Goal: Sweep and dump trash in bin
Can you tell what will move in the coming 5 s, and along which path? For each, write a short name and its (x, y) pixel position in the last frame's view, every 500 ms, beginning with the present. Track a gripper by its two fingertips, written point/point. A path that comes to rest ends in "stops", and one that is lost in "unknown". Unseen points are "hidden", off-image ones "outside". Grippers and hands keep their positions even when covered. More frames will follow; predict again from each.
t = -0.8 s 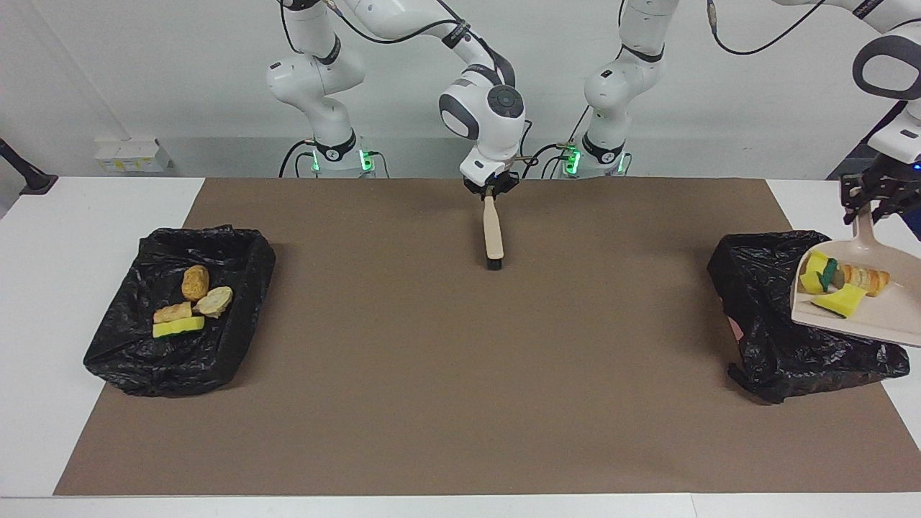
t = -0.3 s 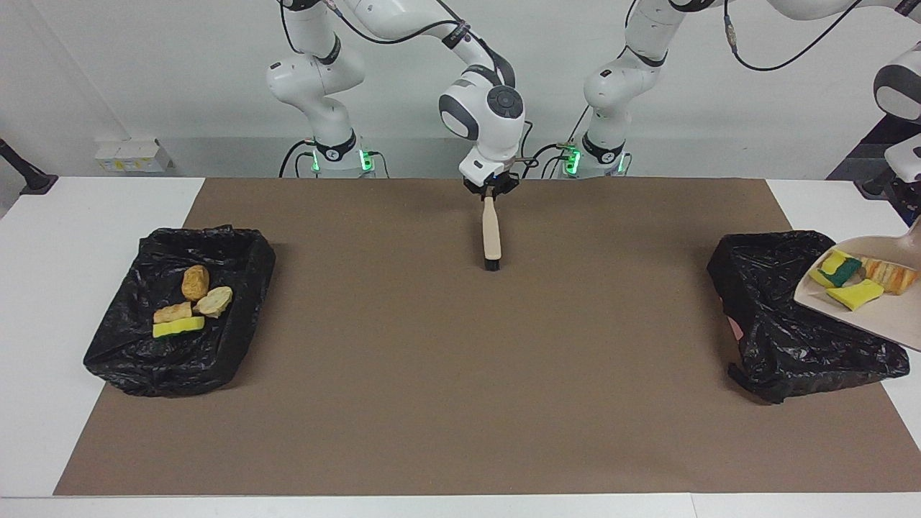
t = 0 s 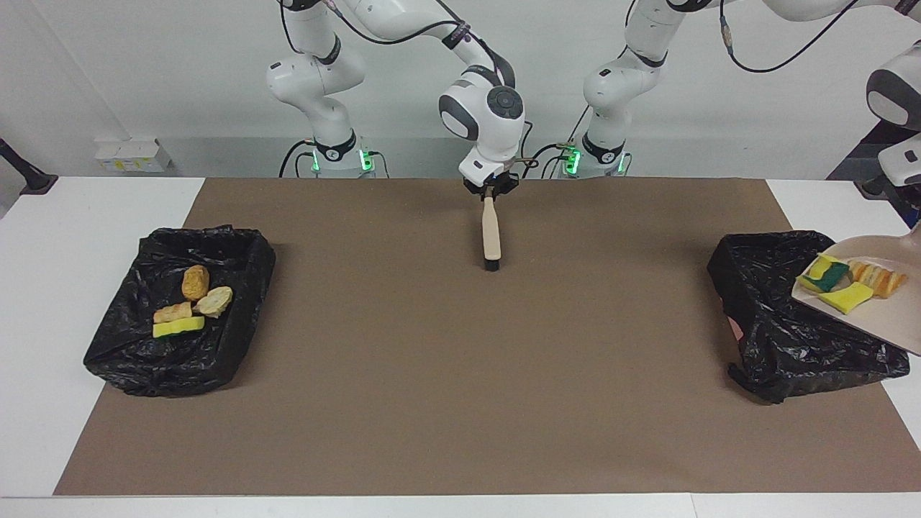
beige dustpan: (869, 288) (882, 277) (857, 291) (830, 305) (761, 328) (670, 341) (558, 347) (490, 346) (474, 346) stops
yellow and green sponge: (823, 273) (779, 289) hidden hidden (780, 286) stops
yellow sponge piece: (846, 298) (813, 319) hidden hidden (817, 325) stops
striped bread piece: (876, 279) (829, 300) hidden hidden (815, 305) stops
robot's left gripper: outside outside outside (887, 223)/(909, 230) (761, 252)/(781, 256) (605, 271)/(622, 272) (507, 283)/(522, 285) (485, 289)/(498, 291) (472, 288)/(489, 290) (505, 296)/(546, 296) (585, 278)/(629, 276)
robot's right gripper: (483, 200)/(492, 200) (476, 198)/(504, 198) (467, 194)/(503, 194) (427, 190)/(468, 185) (362, 201)/(408, 193) (289, 204)/(338, 196) (236, 202)/(287, 197) (209, 202)/(260, 197) stops

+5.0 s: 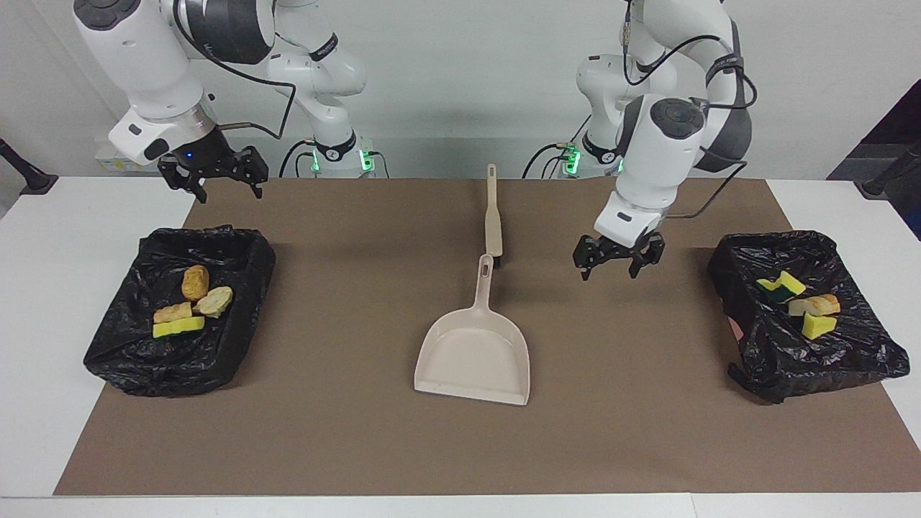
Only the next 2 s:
robot's left gripper: (592, 275)/(635, 272) (648, 229)/(694, 225) (692, 187)/(742, 184) (701, 181)/(749, 179) (703, 175)/(752, 173)

